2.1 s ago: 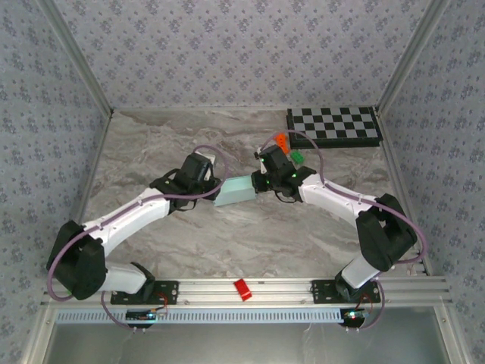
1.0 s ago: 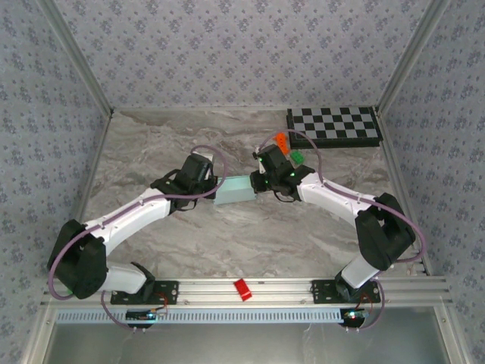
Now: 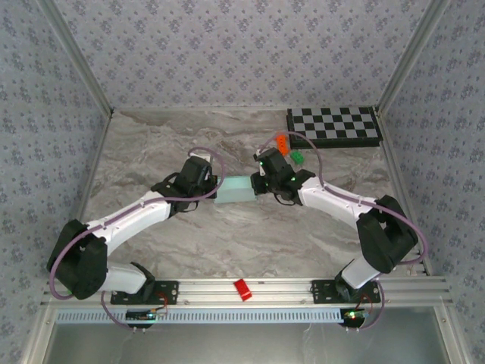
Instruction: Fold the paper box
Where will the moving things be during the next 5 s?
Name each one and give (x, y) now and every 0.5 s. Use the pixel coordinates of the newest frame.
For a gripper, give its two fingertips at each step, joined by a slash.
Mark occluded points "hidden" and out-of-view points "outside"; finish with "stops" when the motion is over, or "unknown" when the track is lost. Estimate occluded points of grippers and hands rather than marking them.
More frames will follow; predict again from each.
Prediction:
robot's left gripper: (211, 182)/(211, 182) (211, 184)/(211, 184) (210, 187)/(213, 187) (207, 189)/(215, 190) (205, 186)/(215, 187) (204, 168)/(216, 168) (206, 172)/(218, 171) (207, 176)/(219, 175) (208, 180)/(219, 179) (207, 185)/(218, 183) (209, 186)/(217, 185)
robot's right gripper: (255, 181)/(257, 180) (255, 182)/(258, 181) (252, 185)/(259, 183) (252, 185)/(263, 182) (254, 182)/(265, 179) (253, 167)/(264, 165) (251, 166)/(262, 166) (249, 174)/(260, 173) (249, 177)/(260, 177) (250, 182)/(261, 181) (251, 183)/(260, 183)

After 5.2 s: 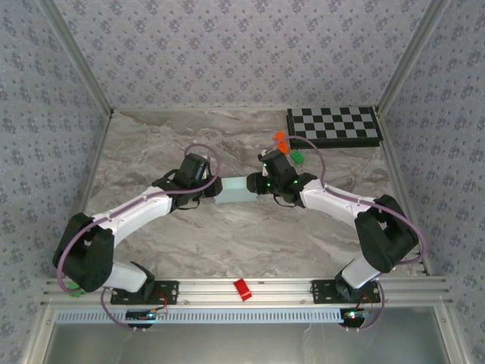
light blue paper box: (236, 190) (238, 191) (243, 190) (243, 190) (243, 190) (241, 188) (239, 185) (226, 172) (215, 165) (213, 166) (216, 169)
robot's left gripper: (209, 186)/(217, 185) (202, 186)/(215, 185) (211, 168)/(235, 179) (230, 171)/(244, 192) (236, 178)/(245, 193) (237, 179)/(243, 190) (234, 178)/(239, 187) (220, 164)/(226, 173) (210, 156)/(215, 166) (211, 159)/(215, 168) (216, 164)/(220, 174)
robot's right gripper: (252, 182)/(260, 182) (255, 180)/(265, 180) (272, 172)/(284, 173) (293, 183)/(305, 185) (296, 186)/(308, 189) stops

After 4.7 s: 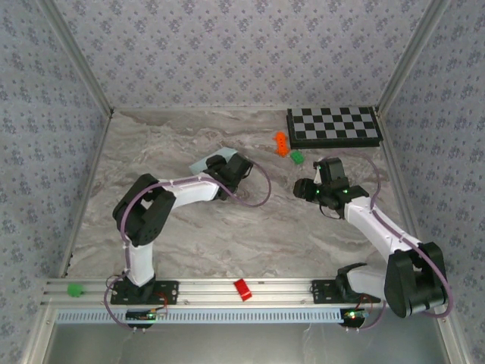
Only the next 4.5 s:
robot's left gripper: (213, 161)/(217, 170) (215, 164)/(221, 176) (216, 160)/(227, 181) (199, 148)/(218, 167) (140, 162)/(169, 166) (123, 184)/(151, 180) (136, 181)/(162, 178) (139, 178)/(164, 176) (137, 174)/(162, 172) (137, 175)/(162, 172)
robot's right gripper: (298, 188)/(309, 192) (297, 189)/(309, 192) (297, 190)/(309, 193) (298, 192)/(310, 195) (318, 183)/(330, 187) (336, 176)/(349, 180) (330, 174)/(344, 175) (327, 173)/(342, 173) (322, 173)/(348, 174) (323, 173)/(349, 174)

